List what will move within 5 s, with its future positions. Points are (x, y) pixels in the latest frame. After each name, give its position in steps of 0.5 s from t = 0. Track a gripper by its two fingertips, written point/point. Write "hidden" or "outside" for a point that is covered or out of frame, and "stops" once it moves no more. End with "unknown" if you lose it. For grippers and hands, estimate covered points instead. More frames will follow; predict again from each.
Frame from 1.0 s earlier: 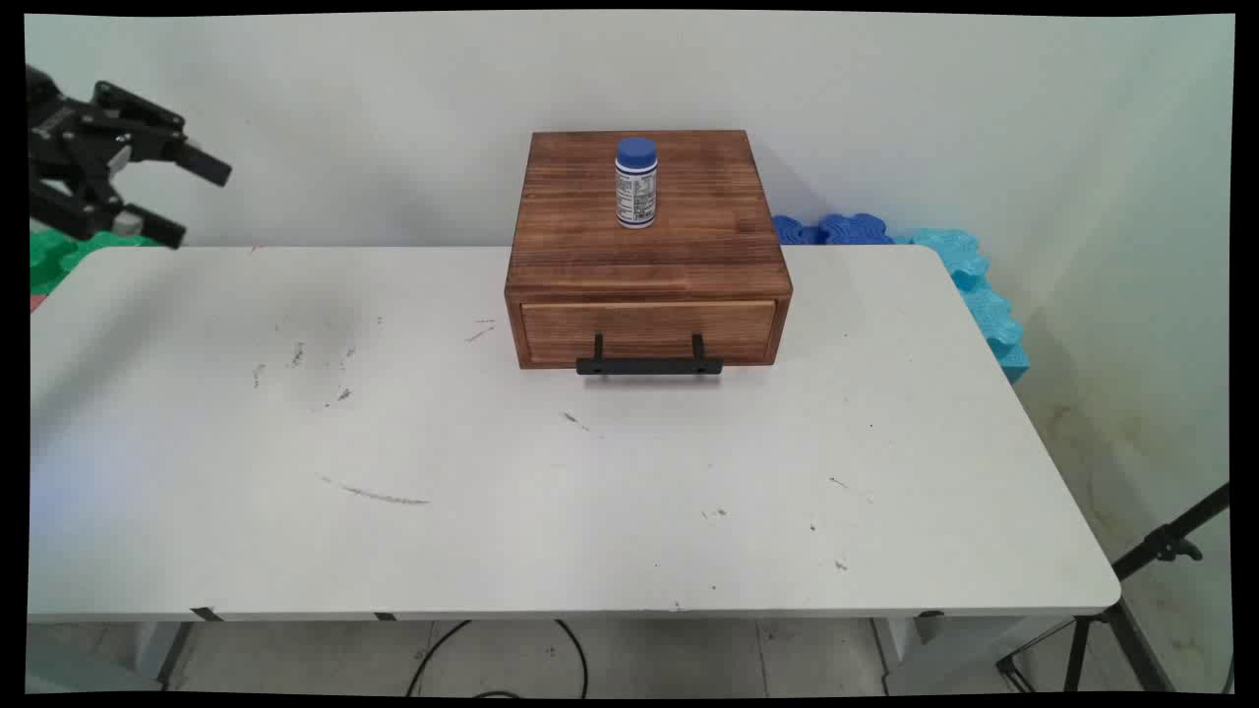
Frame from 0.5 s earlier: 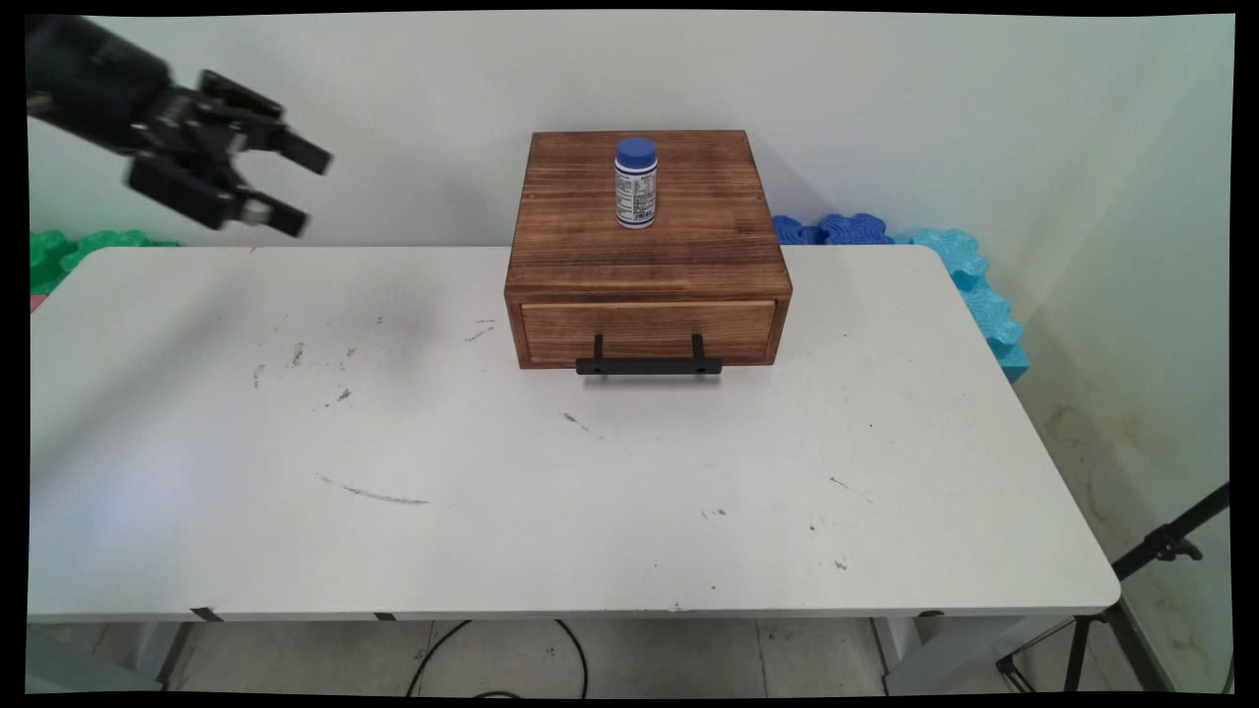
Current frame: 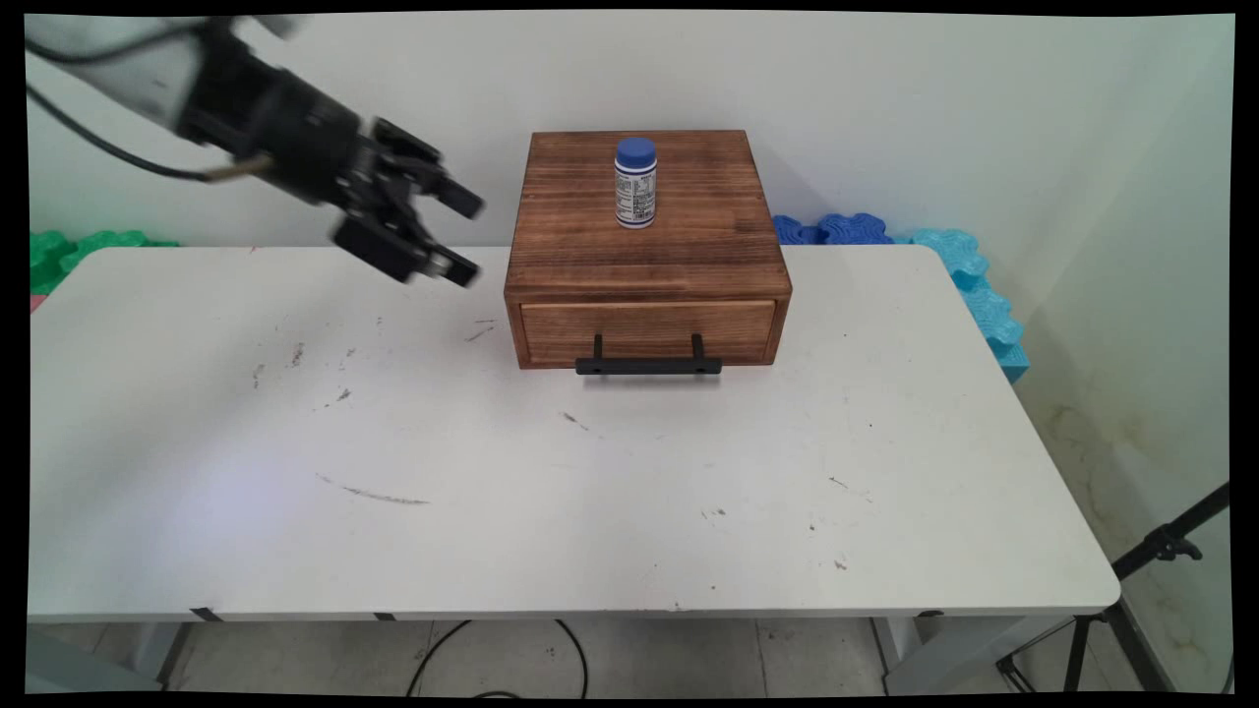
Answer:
wooden drawer with black handle: (643, 265) (643, 265) (643, 265) (643, 265) (643, 265) (643, 265) (643, 265) (644, 270) (645, 279) (647, 300) (649, 323)
black robot gripper: (478, 208)/(472, 277) (541, 246)/(539, 316) (604, 284)/(607, 354) (629, 306)/(636, 376) (629, 323)/(637, 389) (636, 341)/(642, 406) (641, 353)/(649, 419) (645, 365)/(654, 432) (649, 382)/(657, 450) (652, 410)/(660, 483) (655, 441)/(663, 519)

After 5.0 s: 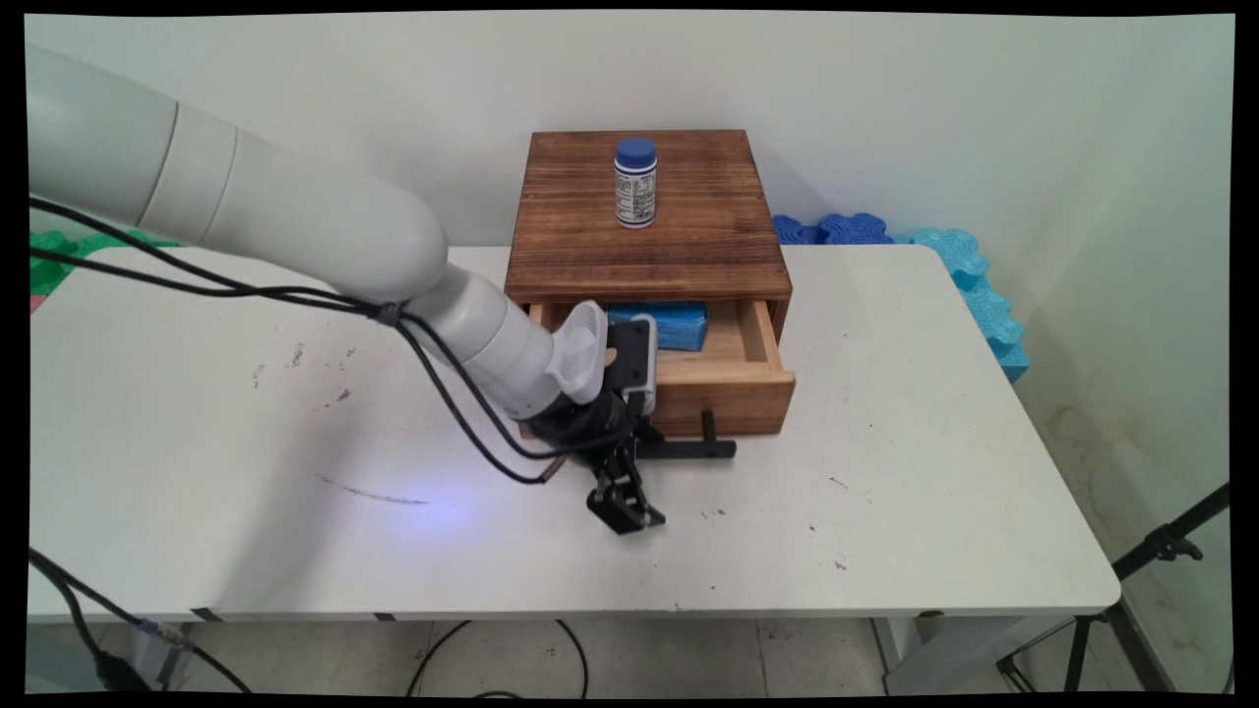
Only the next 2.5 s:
wooden drawer with black handle: (649, 323) (651, 348) (653, 369) (655, 388) (657, 403) (659, 413)
blue cardboard box: (655, 326) (657, 350) (659, 370) (661, 386) (661, 401) (663, 411)
orange-brown pastry: hidden (663, 314) (665, 332) (667, 347) (669, 359) (669, 368)
black robot gripper: (655, 441)/(663, 519) (655, 478)/(665, 563) (659, 509)/(669, 596) (661, 536)/(673, 627) (658, 554)/(668, 650) (655, 566)/(663, 667)

